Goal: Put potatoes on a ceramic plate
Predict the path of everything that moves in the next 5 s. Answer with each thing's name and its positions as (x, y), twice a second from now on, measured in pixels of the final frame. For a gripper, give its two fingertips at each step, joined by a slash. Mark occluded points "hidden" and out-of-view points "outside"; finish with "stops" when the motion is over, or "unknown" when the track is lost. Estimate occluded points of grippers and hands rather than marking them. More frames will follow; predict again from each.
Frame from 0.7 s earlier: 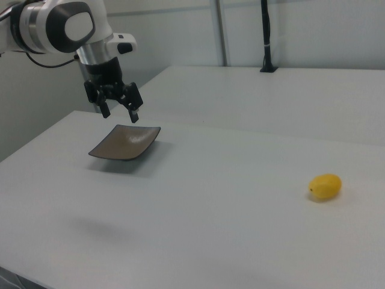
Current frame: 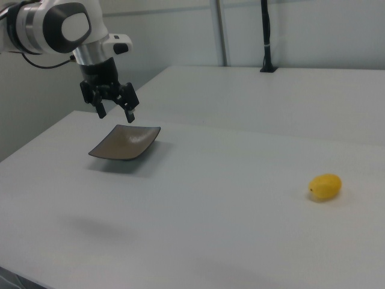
yellow potato: (325, 187) (325, 187) (325, 187) (325, 187) (325, 187) (325, 187) (325, 187) (325, 187) (324, 184) (303, 172) (237, 140)
gripper: (131, 121)/(105, 118) (134, 125)/(107, 122) (169, 129)/(140, 126) (240, 117)/(217, 107) (293, 139)/(275, 122) (321, 171)/(303, 153) (338, 189)/(319, 170) (337, 193)/(318, 175) (335, 192)/(321, 179) (323, 168)/(310, 157) (255, 111)/(243, 102)

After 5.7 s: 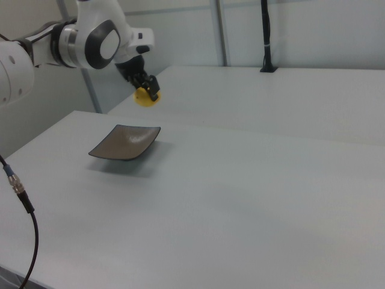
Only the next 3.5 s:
yellow potato: (147, 96) (129, 105) (123, 127) (124, 133) (124, 139) (125, 144) stops
gripper: (156, 99)/(144, 92) (137, 107)/(124, 101) (131, 127)/(118, 123) (134, 143)/(120, 139) (135, 136)/(116, 130) (132, 116)/(114, 112) (127, 118)/(109, 110) (131, 124)/(107, 118)

